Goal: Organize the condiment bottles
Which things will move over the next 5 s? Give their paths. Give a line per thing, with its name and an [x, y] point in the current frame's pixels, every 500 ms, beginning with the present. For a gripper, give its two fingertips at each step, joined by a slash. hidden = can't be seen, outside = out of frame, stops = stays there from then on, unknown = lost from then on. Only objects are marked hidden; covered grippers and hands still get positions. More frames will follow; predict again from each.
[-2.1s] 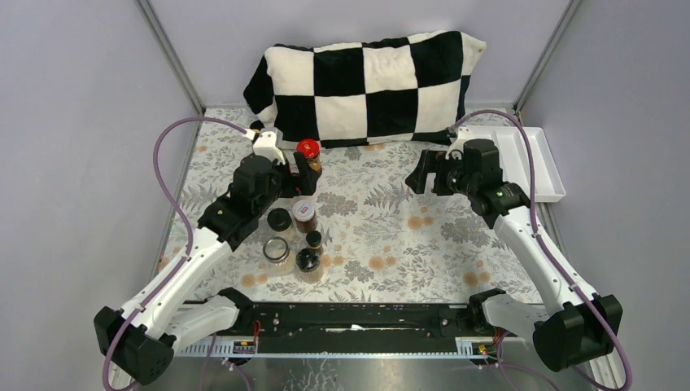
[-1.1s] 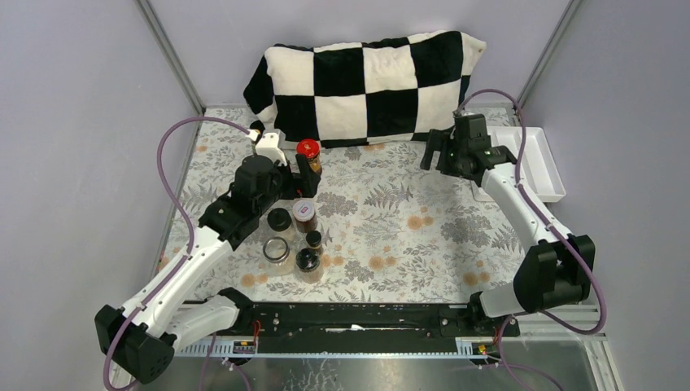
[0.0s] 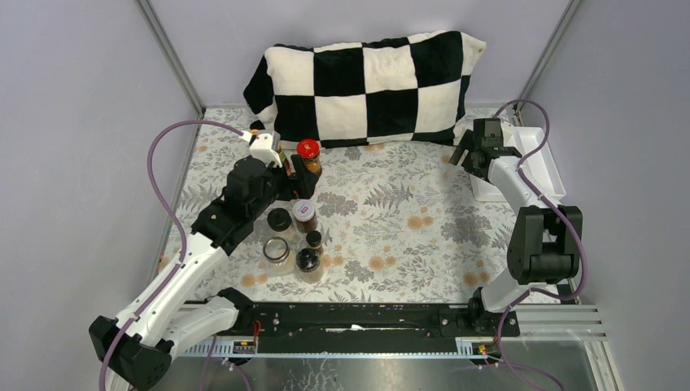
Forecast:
white divided tray: [514, 164] [514, 164] [514, 164] [510, 168] [510, 197] [492, 203] [454, 196] [426, 197] [404, 202] [399, 203] [396, 204]
robot's right gripper: [459, 162]/[485, 176] [466, 163]/[491, 178] [466, 165]/[488, 180] [466, 176]/[468, 177] [467, 191]/[467, 191] [447, 202]/[447, 202] [411, 209]/[411, 209] [377, 226]/[377, 226] [374, 239]/[374, 239] [355, 243]/[373, 231] [376, 165]/[400, 157]

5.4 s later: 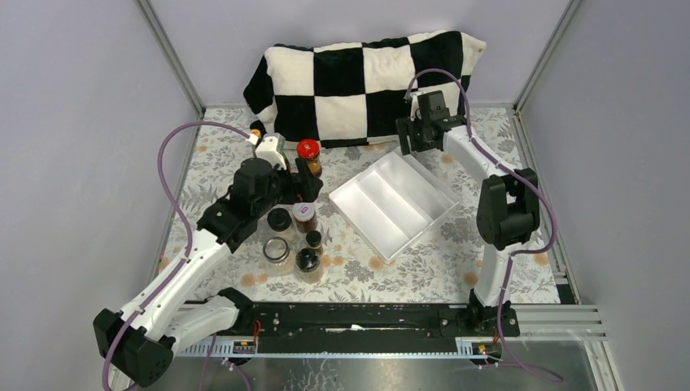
white divided tray: [394, 204] [394, 204] [396, 204] [395, 204] [392, 202] [384, 191] stops
robot's left gripper: [293, 182]/[321, 181] [297, 183]/[326, 183] [298, 183]/[326, 184] [299, 184]/[327, 184] [299, 185]/[327, 185] [297, 184]/[326, 184] [290, 181]/[319, 180] [281, 166]/[311, 163] [249, 138]/[278, 128] [248, 157]/[276, 145] [246, 169]/[274, 158]
robot's right gripper: [401, 151]/[423, 146] [400, 174]/[423, 168] [405, 183]/[428, 177] [408, 164]/[432, 157] [412, 177]/[425, 174] [422, 184]/[422, 184] [427, 188]/[427, 188] [417, 181]/[445, 182] [393, 163]/[417, 160] [345, 155]/[369, 145] [320, 154]/[342, 139]

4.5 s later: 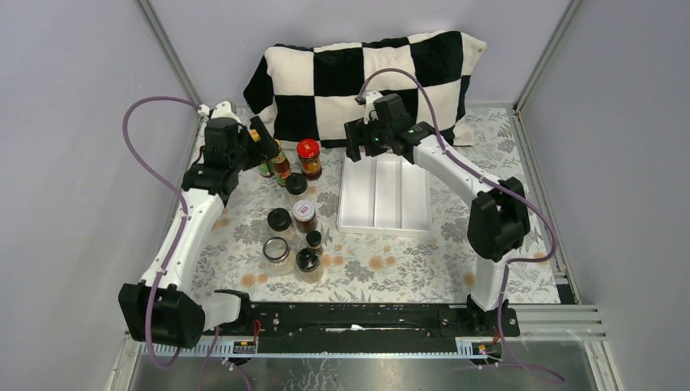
red-lidded jar: [309, 159] [309, 159] [309, 159] [309, 159] [309, 159] [309, 159] [310, 160] [311, 161] [316, 157] [321, 152] [328, 146]
robot's left gripper: [248, 155]/[276, 143] [246, 169]/[274, 158] [249, 173]/[277, 162] [250, 176]/[278, 165] stops
robot's right gripper: [346, 154]/[371, 146] [321, 154]/[343, 139] [307, 153]/[326, 137] [290, 157]/[308, 139] [291, 154]/[310, 136] [298, 163]/[316, 146] [299, 160]/[313, 146] [302, 160]/[317, 147] [308, 163]/[323, 150] [309, 157]/[326, 144] [320, 143]/[338, 128]

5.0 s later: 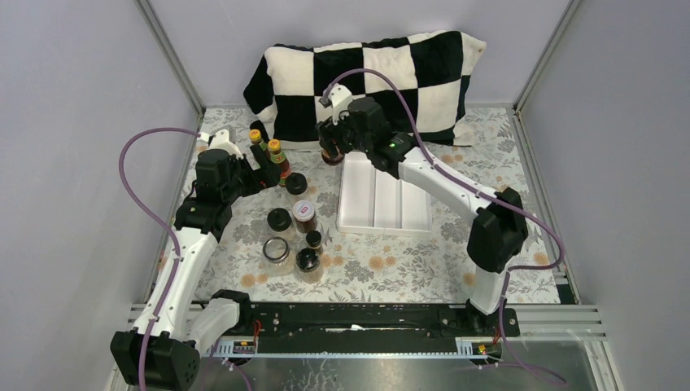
red-lidded jar: [330, 145] [371, 146] [421, 145] [419, 151] [417, 158] [415, 160] [413, 156] stops
robot's right gripper: [321, 142]/[340, 128] [361, 142]/[382, 130] [415, 134]/[438, 130] [412, 147]/[434, 143] [409, 150]/[431, 146] [406, 151]/[427, 148] [405, 146]/[426, 144] [404, 145]/[426, 143] [411, 143]/[441, 143] [395, 162]/[420, 163] [382, 176]/[400, 176]

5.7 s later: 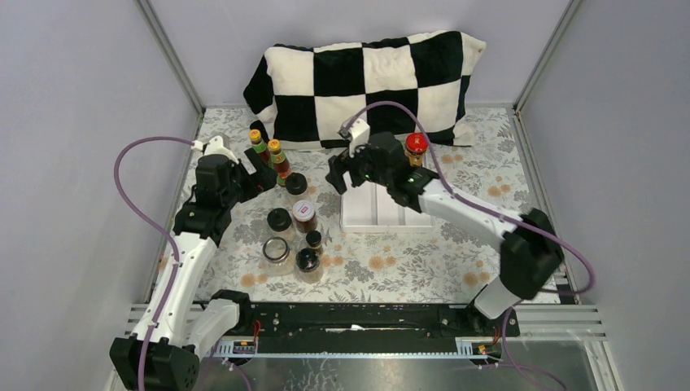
yellow-capped sauce bottle: [280, 163] [280, 163] [280, 163] [280, 163] [281, 163] [281, 163] [282, 163] [288, 161] [295, 159] [307, 154] [319, 148]
robot's right gripper: [326, 177]/[347, 160] [289, 152]/[309, 135] [272, 151]/[289, 133] [263, 149]/[279, 132] [262, 151]/[274, 138] [263, 150]/[273, 141] [268, 151]/[276, 143] [272, 149]/[280, 142] [281, 147]/[290, 140] [298, 142]/[307, 135] [308, 136]/[317, 129]

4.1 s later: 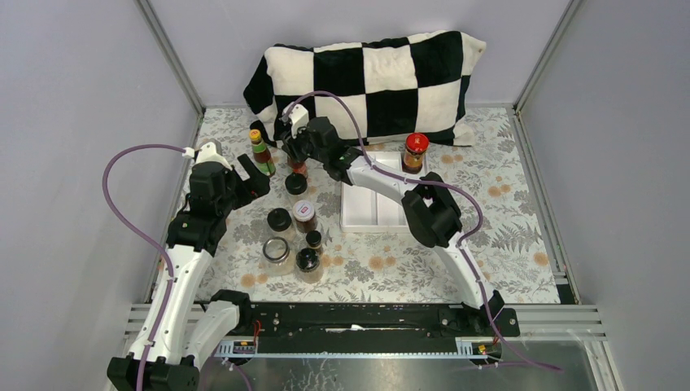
yellow-capped sauce bottle: [296, 159] [309, 153] [321, 147] [334, 142] [375, 140] [391, 146] [389, 151] stops
robot's right gripper: [283, 147]/[292, 139] [301, 141]/[310, 134] [309, 133]/[318, 126] [322, 122]/[332, 115] [370, 118]/[382, 113] [384, 130]/[396, 126] [382, 131]/[393, 127] [381, 135]/[392, 132] [376, 132]/[396, 125] [379, 130]/[407, 121] [369, 122]/[398, 110]

